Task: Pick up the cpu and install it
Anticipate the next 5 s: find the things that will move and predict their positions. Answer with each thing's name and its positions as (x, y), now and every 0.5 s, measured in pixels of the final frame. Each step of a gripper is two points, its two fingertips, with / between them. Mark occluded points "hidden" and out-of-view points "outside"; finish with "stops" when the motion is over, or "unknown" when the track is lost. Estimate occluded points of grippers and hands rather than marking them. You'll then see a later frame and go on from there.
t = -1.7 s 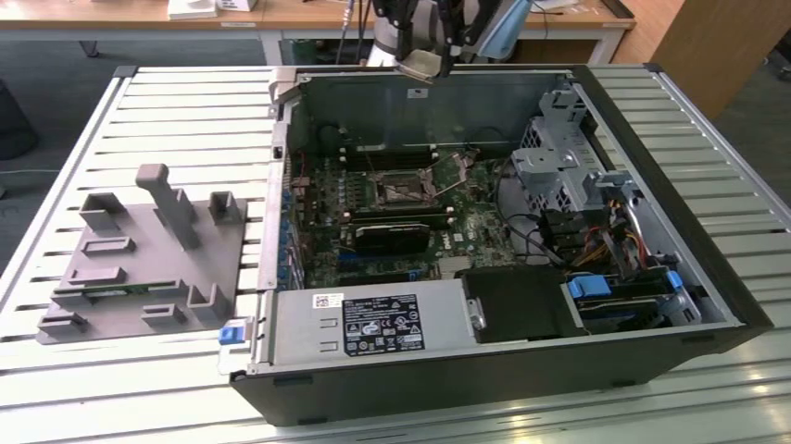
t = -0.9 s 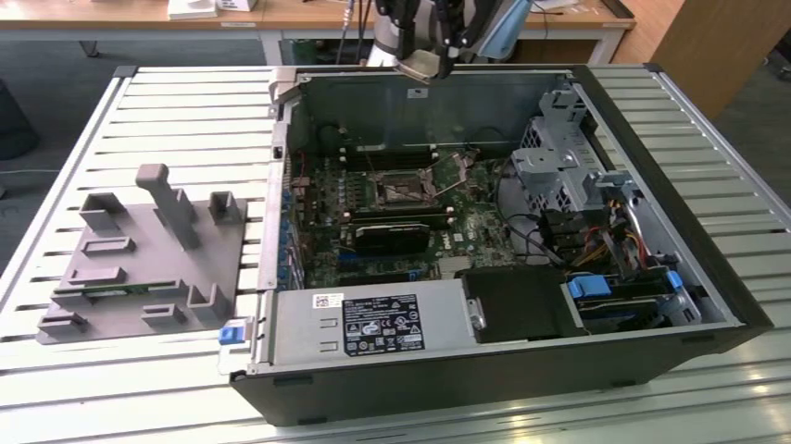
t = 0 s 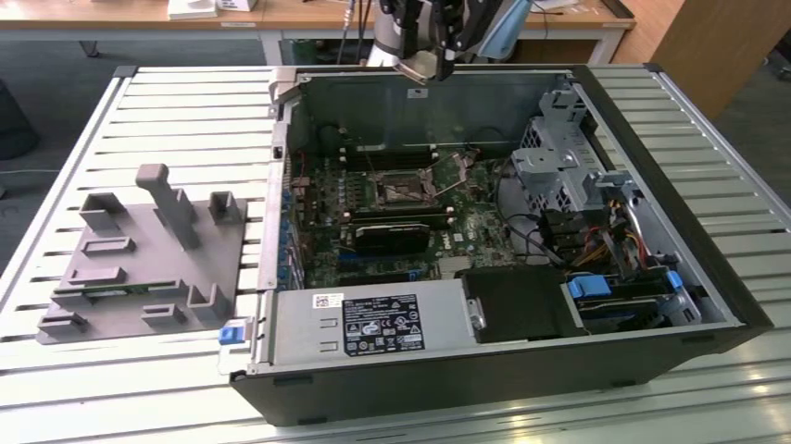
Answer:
gripper: (440, 98)/(409, 81) (439, 100)/(410, 81) (439, 101)/(411, 81) (438, 101)/(412, 81) (437, 102)/(412, 81) (437, 102)/(413, 81) (436, 103)/(413, 82) (436, 104)/(413, 82) (434, 109)/(413, 87) (433, 114)/(414, 92) (431, 117)/(415, 95)

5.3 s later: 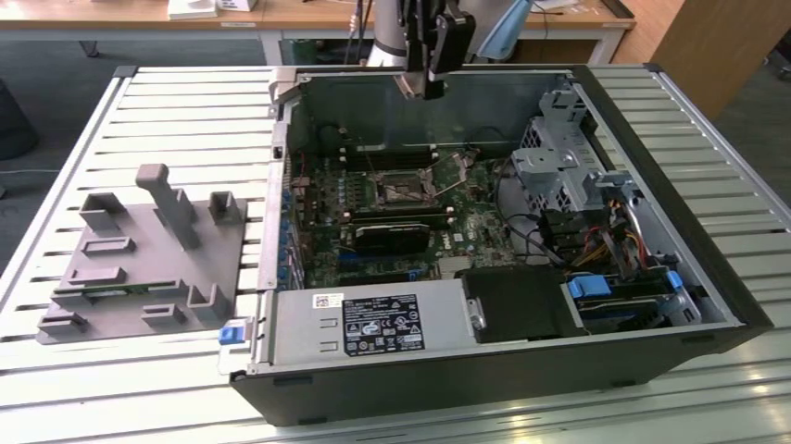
silver square CPU: (418, 83) (417, 83) (417, 84) (417, 86) (417, 88) (417, 89) (416, 92) (416, 94) (415, 98) (415, 102) (415, 107)
gripper: (431, 119)/(416, 95) (430, 120)/(415, 97) (430, 121)/(415, 98) (430, 122)/(415, 99) (430, 123)/(415, 100) (430, 125)/(415, 102) (430, 126)/(415, 103) (429, 128)/(415, 105) (427, 131)/(416, 108) (426, 133)/(416, 109) (426, 138)/(416, 114)

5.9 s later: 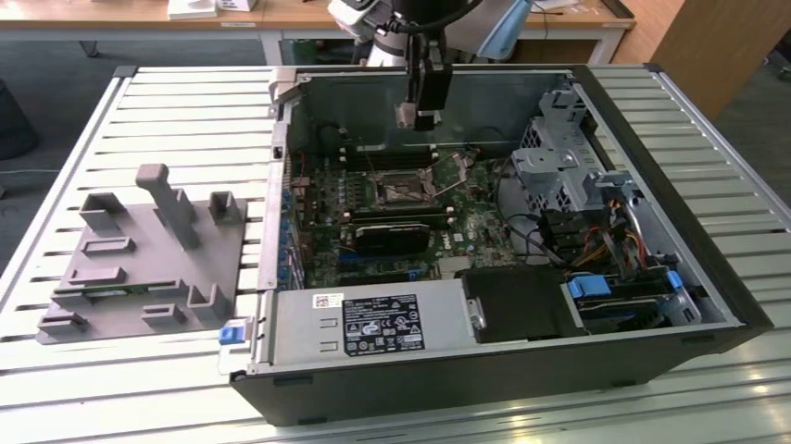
silver square CPU: (414, 115) (414, 119) (414, 123) (413, 129) (413, 132) (412, 133) (411, 137) (411, 141) (411, 146) (410, 149) (409, 152)
gripper: (423, 148)/(416, 124) (422, 153)/(416, 129) (421, 157)/(416, 133) (421, 160)/(415, 136) (421, 163)/(413, 139) (420, 162)/(412, 139) (419, 166)/(412, 143) (418, 170)/(411, 147) (418, 174)/(410, 151) (417, 178)/(410, 155) (416, 181)/(409, 158)

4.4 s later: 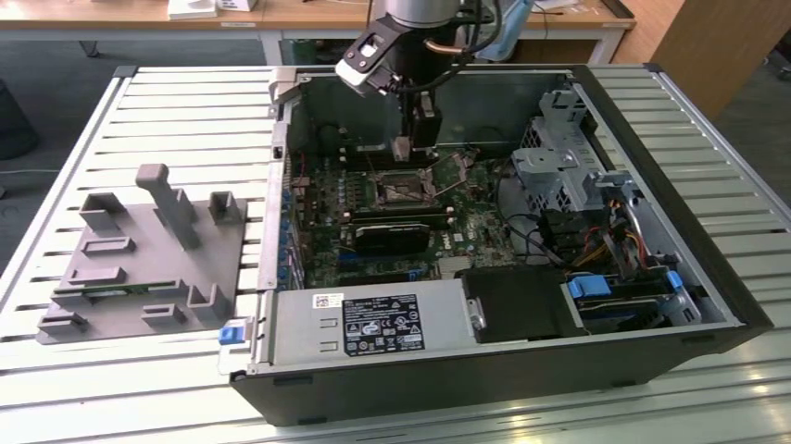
silver square CPU: (410, 149) (410, 152) (409, 155) (408, 158) (408, 158) (408, 159) (408, 161) (407, 164) (407, 166) stops
gripper: (417, 177)/(410, 155) (416, 180)/(409, 158) (416, 183)/(409, 161) (415, 186)/(409, 164) (415, 187)/(408, 165) (415, 188)/(409, 166) (415, 190)/(409, 167) (415, 192)/(408, 170) (414, 195)/(408, 173) stops

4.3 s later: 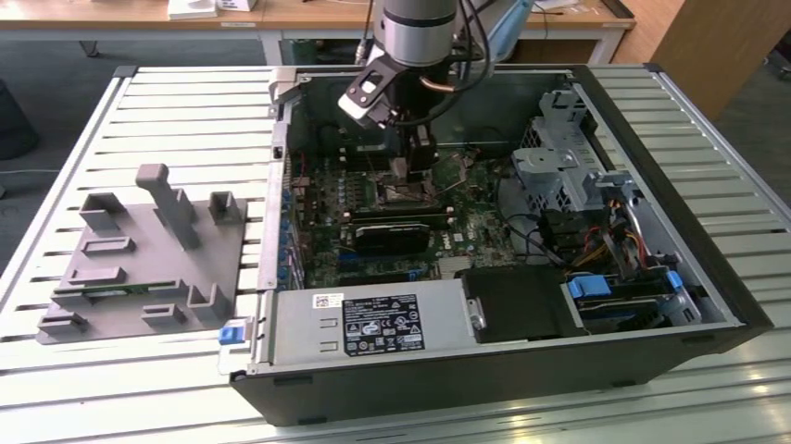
silver square CPU: (407, 168) (406, 170) (406, 172) (405, 174) (405, 177) (405, 179) (404, 180) stops
gripper: (414, 196)/(408, 174) (414, 197)/(407, 176) (412, 200)/(406, 178) (411, 202)/(405, 180) (411, 205)/(405, 183) (411, 207)/(405, 186) stops

